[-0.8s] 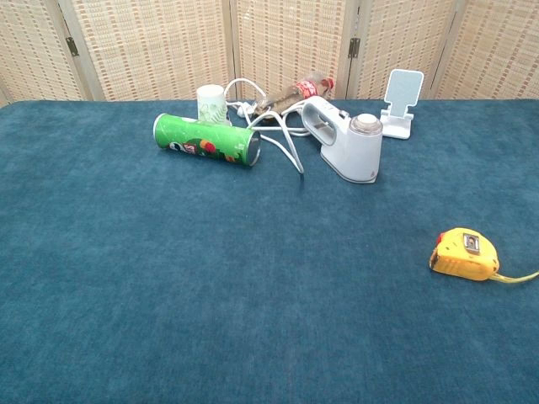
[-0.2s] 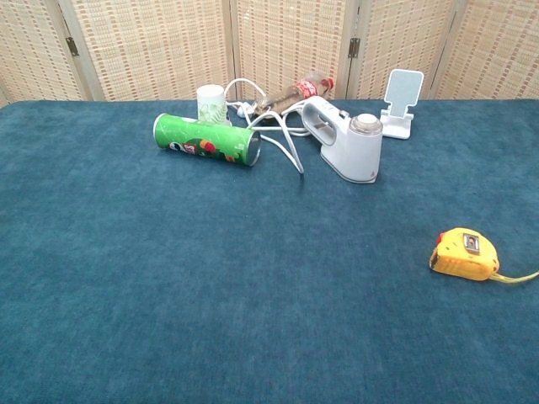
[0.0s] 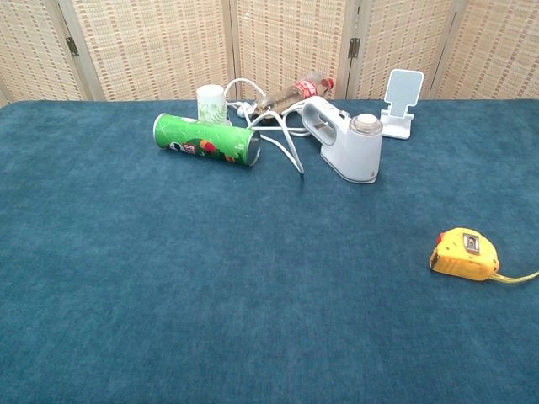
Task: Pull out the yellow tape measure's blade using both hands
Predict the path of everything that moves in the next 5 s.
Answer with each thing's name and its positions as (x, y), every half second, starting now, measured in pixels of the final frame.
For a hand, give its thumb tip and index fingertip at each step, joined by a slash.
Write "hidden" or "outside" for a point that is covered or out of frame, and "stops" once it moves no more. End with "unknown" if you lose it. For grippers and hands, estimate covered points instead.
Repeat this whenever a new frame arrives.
yellow tape measure: (466, 255) (466, 255) (464, 252) (462, 250) (461, 249) (461, 249) (462, 248) (451, 240) (386, 203) (285, 167) (217, 162)
left hand: outside outside outside outside outside outside outside outside outside (51, 124)/(68, 52) (103, 123)/(111, 60)
right hand: outside (537, 244)/(494, 154) (492, 267)/(446, 177) (479, 270)/(429, 193) (469, 275)/(424, 215) (471, 276)/(430, 226) (473, 273)/(434, 229) (462, 263)/(425, 223) (393, 228)/(359, 183) (289, 192)/(265, 141) (218, 185)/(205, 136)

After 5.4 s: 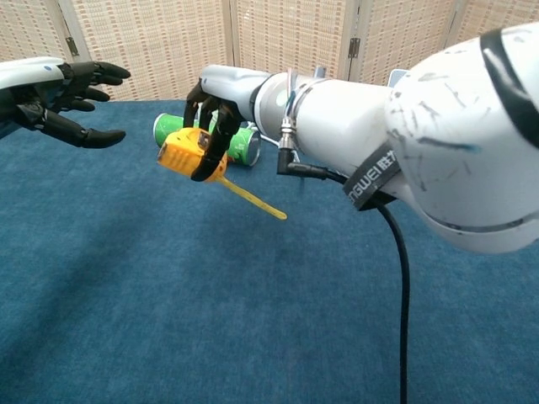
yellow tape measure: (195, 157) (190, 152) (181, 157) (181, 158) (180, 156) (184, 153) (190, 149) (195, 146) (203, 143) (228, 137) (268, 130)
left hand: (124, 134)/(129, 75) (141, 145)/(144, 86) (155, 150)/(157, 92) (162, 153)/(164, 96) (154, 149)/(151, 93) (138, 144)/(135, 86) (131, 137)/(135, 103) (129, 132)/(139, 126) (127, 127)/(131, 123) (100, 118)/(103, 114) (65, 110)/(69, 106)
right hand: (194, 178)/(188, 130) (187, 172)/(184, 126) (176, 177)/(174, 130) (175, 178)/(173, 132) (178, 176)/(176, 130) (180, 171)/(183, 127) (188, 167)/(191, 122) (194, 165)/(197, 120) (204, 162)/(206, 117) (242, 157)/(239, 113) (304, 150)/(294, 106)

